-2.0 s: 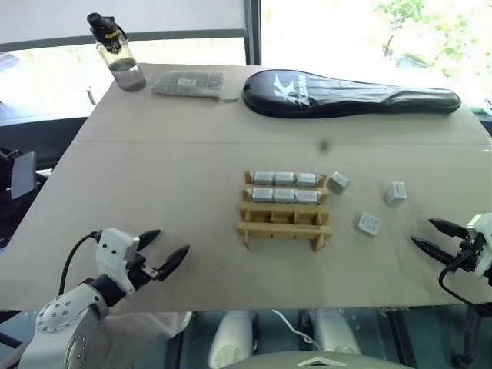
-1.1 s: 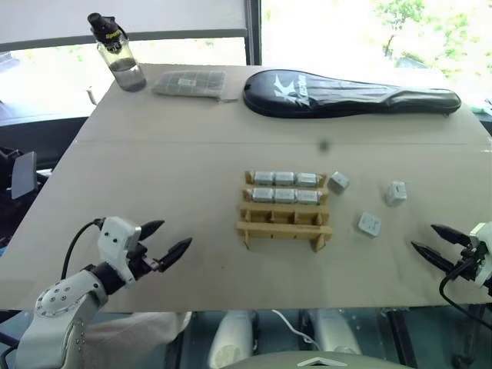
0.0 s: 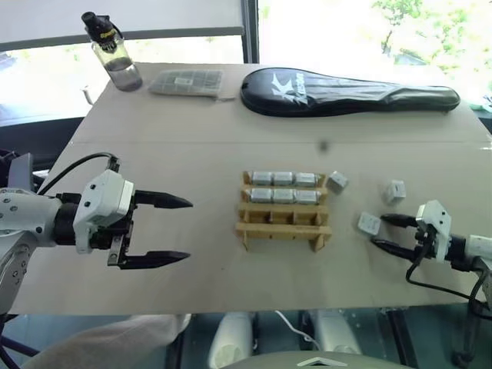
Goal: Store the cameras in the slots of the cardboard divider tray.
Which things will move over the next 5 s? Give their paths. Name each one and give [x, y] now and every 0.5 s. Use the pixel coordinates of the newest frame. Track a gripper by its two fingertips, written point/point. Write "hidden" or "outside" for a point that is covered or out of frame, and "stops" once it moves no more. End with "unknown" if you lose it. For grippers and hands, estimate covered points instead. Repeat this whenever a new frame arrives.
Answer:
small silver camera: [370, 224] [371, 224] [371, 221] [294, 180] [264, 181] [260, 193] [260, 194] [262, 195] [265, 196] [254, 196] [257, 204]
left gripper: [193, 205]/[191, 255] [193, 205]/[191, 256] [195, 197]/[193, 249] [242, 164]/[252, 200] [256, 164]/[264, 195] [253, 169]/[259, 201] [249, 183]/[253, 209] [250, 187]/[253, 199] [253, 190]/[256, 202] [244, 188]/[244, 201] [248, 194]/[246, 208]
right gripper: [380, 217]/[371, 240] [373, 212]/[362, 234] [374, 215]/[364, 232] [294, 165]/[292, 192] [263, 166]/[268, 192] [257, 181]/[266, 202] [255, 183]/[267, 202] [255, 181]/[268, 203] [256, 173]/[268, 204] [329, 179]/[321, 219] [393, 218]/[385, 261]

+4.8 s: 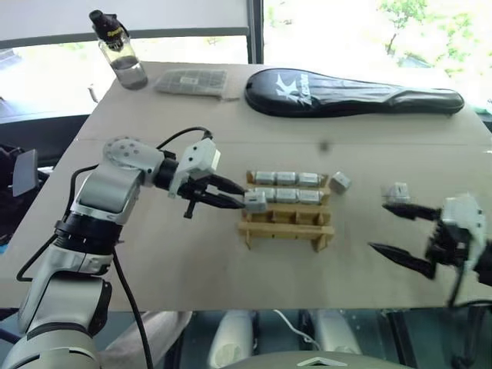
small silver camera: [256, 202] [258, 208] [260, 211] [261, 215] stops
small silver camera: [396, 193] [396, 193] [396, 193] [396, 193] [396, 193] [396, 193] [396, 193] [391, 190] [349, 185] [292, 195] [282, 211]
left gripper: [247, 192]/[245, 206] [250, 197]/[248, 211] [250, 201]/[250, 215] [252, 199]/[250, 218] [252, 181]/[249, 215] [243, 175]/[241, 215] [231, 172]/[231, 217] [224, 171]/[224, 219] [222, 173]/[222, 221] [215, 181]/[214, 229] [206, 195]/[204, 243]
right gripper: [381, 205]/[368, 244] [410, 238]/[411, 288] [410, 234]/[410, 282] [413, 229]/[411, 276] [415, 207]/[396, 240] [412, 200]/[389, 220] [407, 197]/[386, 205] [399, 191]/[381, 193] [355, 182]/[346, 192] [296, 186]/[293, 205] [287, 200]/[285, 218]

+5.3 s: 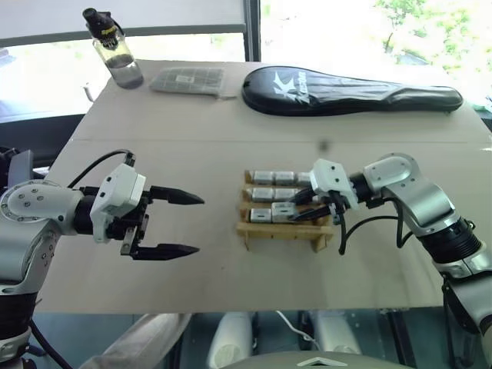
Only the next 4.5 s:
small silver camera: hidden hidden hidden [338, 182] [338, 182] [338, 181] [344, 176] [309, 207] [311, 213] [311, 216]
left gripper: [204, 202]/[200, 250] [204, 198]/[200, 246] [208, 198]/[203, 245] [209, 198]/[203, 245] [211, 197]/[205, 244] [211, 195]/[204, 241] [210, 194]/[203, 240] [221, 166]/[218, 214] [218, 171]/[215, 219] [214, 176]/[212, 224]
right gripper: [289, 201]/[288, 219] [293, 202]/[291, 220] [288, 207]/[289, 224] [305, 168]/[300, 201] [345, 170]/[329, 193] [345, 175]/[330, 192] [350, 171]/[342, 181] [311, 197]/[311, 215] [312, 203]/[316, 222] [311, 205]/[317, 226]

